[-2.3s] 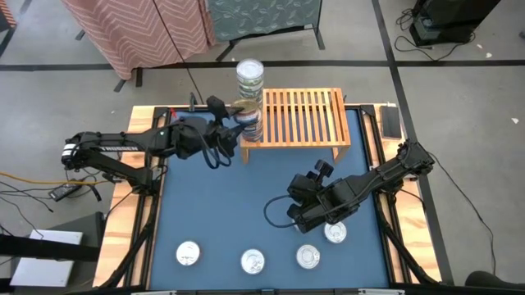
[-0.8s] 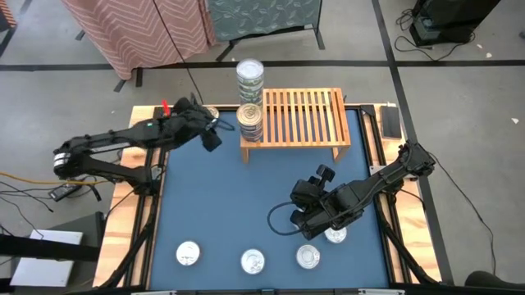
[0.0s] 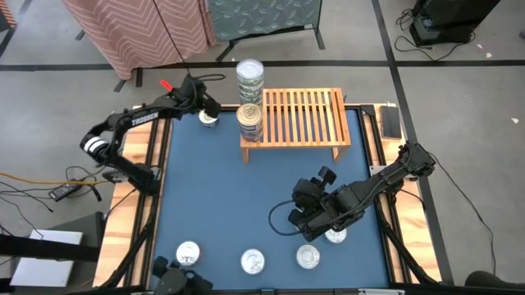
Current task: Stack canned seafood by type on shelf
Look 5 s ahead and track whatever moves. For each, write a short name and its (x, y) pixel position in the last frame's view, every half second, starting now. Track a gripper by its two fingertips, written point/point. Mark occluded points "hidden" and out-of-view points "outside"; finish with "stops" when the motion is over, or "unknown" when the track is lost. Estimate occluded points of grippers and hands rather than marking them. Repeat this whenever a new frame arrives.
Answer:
gold-lidded can with pull tab: (208, 117) (208, 117) (208, 120) (204, 145) (207, 178) (238, 202) (257, 208) stops
robot's left gripper: (202, 100)/(212, 104) (212, 103)/(213, 103) (212, 112)/(212, 112) (206, 143)/(206, 143) (204, 176)/(204, 176) (256, 204)/(256, 204) (266, 201)/(266, 201) (232, 192)/(232, 194) (237, 204)/(238, 214) (243, 206)/(245, 216) (242, 201)/(244, 209)
robot's right gripper: (295, 194)/(301, 185) (295, 193)/(301, 185) (294, 194)/(299, 186) (293, 195)/(298, 187) (298, 209)/(302, 201) (302, 217)/(305, 208) (298, 213)/(302, 205) (265, 218)/(267, 214) (263, 202)/(263, 202) (266, 204)/(266, 204) (263, 210)/(263, 210)

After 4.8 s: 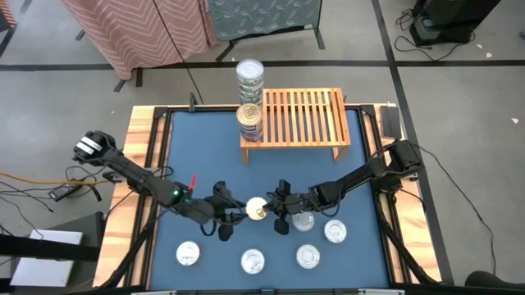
gold-lidded can with pull tab: (257, 208) (258, 208) (259, 208) (259, 208) (260, 208) (261, 209) (262, 209) (264, 210) (260, 195) (255, 174) (251, 161)
robot's left gripper: (247, 205)/(249, 215) (228, 198)/(231, 201) (239, 207)/(242, 208) (246, 213)/(250, 213) (244, 214)/(251, 213) (247, 213)/(256, 213) (254, 209)/(264, 209) (258, 214)/(264, 212) (256, 203)/(260, 201) (253, 181)/(254, 178) (248, 168)/(248, 165)
robot's right gripper: (263, 208)/(263, 208) (266, 210)/(266, 210) (268, 208)/(268, 208) (268, 208)/(268, 208) (269, 208)/(269, 207) (269, 208)/(269, 208) (269, 208)/(269, 208) (269, 209)/(269, 208) (279, 196)/(279, 196) (309, 192)/(309, 192) (301, 200)/(301, 200)

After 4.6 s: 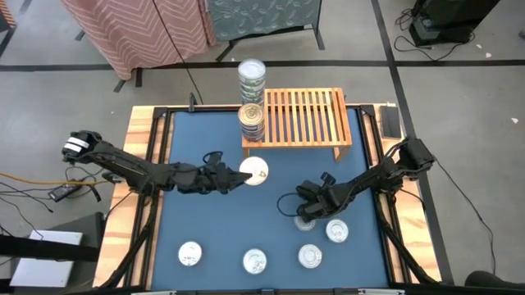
gold-lidded can with pull tab: (253, 170) (250, 159) (246, 143) (239, 120) (242, 113) (244, 110) (247, 111) stops
robot's left gripper: (251, 177)/(252, 174) (249, 168)/(248, 165) (247, 150)/(245, 147) (240, 131)/(238, 126) (236, 119)/(237, 113) (239, 117)/(241, 110) stops
robot's right gripper: (308, 192)/(308, 192) (300, 202)/(300, 201) (289, 199)/(289, 199) (285, 195)/(285, 195) (281, 192)/(281, 192) (274, 182)/(274, 182) (264, 162)/(264, 161) (256, 151)/(258, 147) (247, 128)/(249, 123) (247, 121)/(250, 116) (247, 121)/(250, 116)

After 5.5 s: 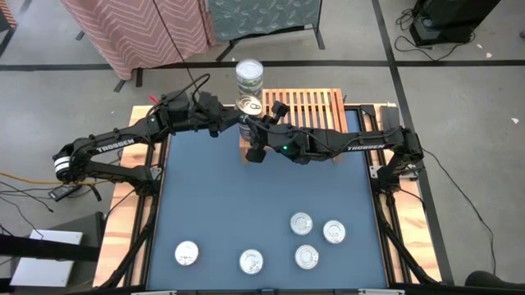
robot's left gripper: (242, 119)/(243, 113) (243, 127)/(244, 121) (243, 129)/(245, 122) (234, 129)/(226, 126) (244, 176)/(238, 177) (248, 212)/(246, 217) (224, 222)/(226, 231) (209, 235)/(212, 242) (218, 248)/(221, 253) (227, 237)/(231, 241) (235, 218)/(240, 220)
robot's right gripper: (247, 121)/(250, 116) (247, 121)/(250, 116) (247, 123)/(249, 118) (249, 131)/(251, 126) (309, 203)/(308, 199) (323, 238)/(323, 238) (311, 238)/(312, 235) (312, 244)/(312, 240) (324, 250)/(326, 247) (320, 234)/(322, 231) (317, 232)/(319, 228)

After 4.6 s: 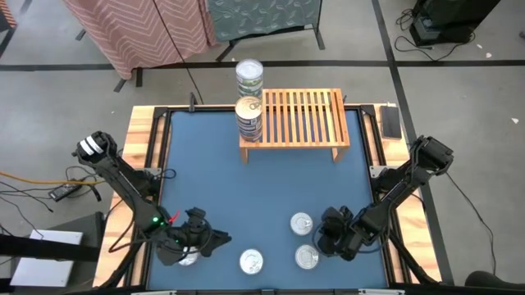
silver can: (301, 223) (300, 223) (299, 222) (299, 222) (299, 222) hidden (317, 211) stops
silver can: (251, 261) (251, 261) (251, 261) (251, 261) (251, 261) (251, 261) (251, 261) (251, 261) (251, 248) (250, 231) (250, 221)
robot's left gripper: (229, 234)/(232, 238) (237, 215)/(242, 217) (238, 218)/(243, 222) (237, 217)/(243, 221) (232, 211)/(236, 218) (232, 212)/(236, 219) (227, 206)/(230, 213) (222, 193)/(224, 200) (222, 191)/(224, 197) (219, 193)/(223, 198) (228, 212)/(230, 217)
robot's right gripper: (320, 232)/(321, 229) (319, 231)/(321, 228) (307, 231)/(309, 227) (298, 204)/(299, 202) (288, 232)/(288, 232) (297, 225)/(297, 225) (290, 222)/(290, 222) (256, 237)/(256, 237) (255, 261)/(255, 261) (253, 218)/(253, 218) (257, 209)/(257, 209)

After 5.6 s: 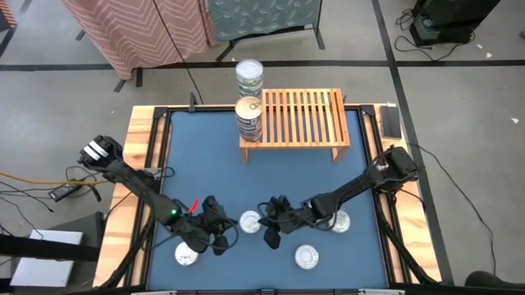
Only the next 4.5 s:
silver can: (250, 221) (250, 221) (253, 221) (257, 218) (260, 214) (264, 211) stops
robot's left gripper: (238, 222)/(238, 223) (237, 224)/(237, 225) (234, 221)/(235, 223) (233, 226)/(238, 234) (243, 219)/(250, 227) (252, 208)/(259, 216) (255, 205)/(261, 214) (260, 195)/(266, 208) (258, 203)/(263, 215) (257, 210)/(261, 216)
robot's right gripper: (258, 223)/(258, 223) (255, 224)/(255, 224) (261, 218)/(261, 218) (266, 217)/(266, 217) (265, 218)/(265, 218) (264, 217)/(264, 217) (263, 215)/(263, 215) (263, 215)/(263, 215) (263, 214)/(263, 214) (269, 221)/(269, 221)

